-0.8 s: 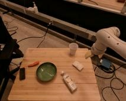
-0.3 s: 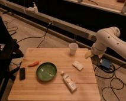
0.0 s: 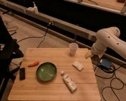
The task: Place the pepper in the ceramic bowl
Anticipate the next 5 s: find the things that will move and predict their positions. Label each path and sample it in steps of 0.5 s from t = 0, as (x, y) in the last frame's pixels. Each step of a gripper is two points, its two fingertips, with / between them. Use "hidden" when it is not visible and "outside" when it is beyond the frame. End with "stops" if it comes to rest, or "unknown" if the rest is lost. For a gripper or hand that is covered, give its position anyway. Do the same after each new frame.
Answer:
robot's right gripper: (87, 58)/(100, 57) (87, 58)/(100, 57) (87, 59)/(100, 57) (85, 57)/(97, 55) (65, 56)/(74, 51) (56, 58)/(64, 51) (50, 59)/(58, 51) (39, 60)/(45, 52) (33, 62)/(39, 53) (33, 64)/(39, 55) (30, 67)/(35, 58)

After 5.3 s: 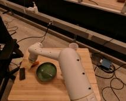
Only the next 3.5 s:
red-orange pepper: (34, 64) (35, 64) (36, 63) (37, 62) (39, 61) (43, 65) (46, 68) (49, 71)
robot's right gripper: (29, 68)/(35, 60) (31, 66)/(34, 62) (33, 64)/(34, 63) (31, 59)/(32, 58) (36, 61)/(36, 60) (38, 70)/(44, 65) (38, 73)/(48, 67) (39, 70)/(49, 65)

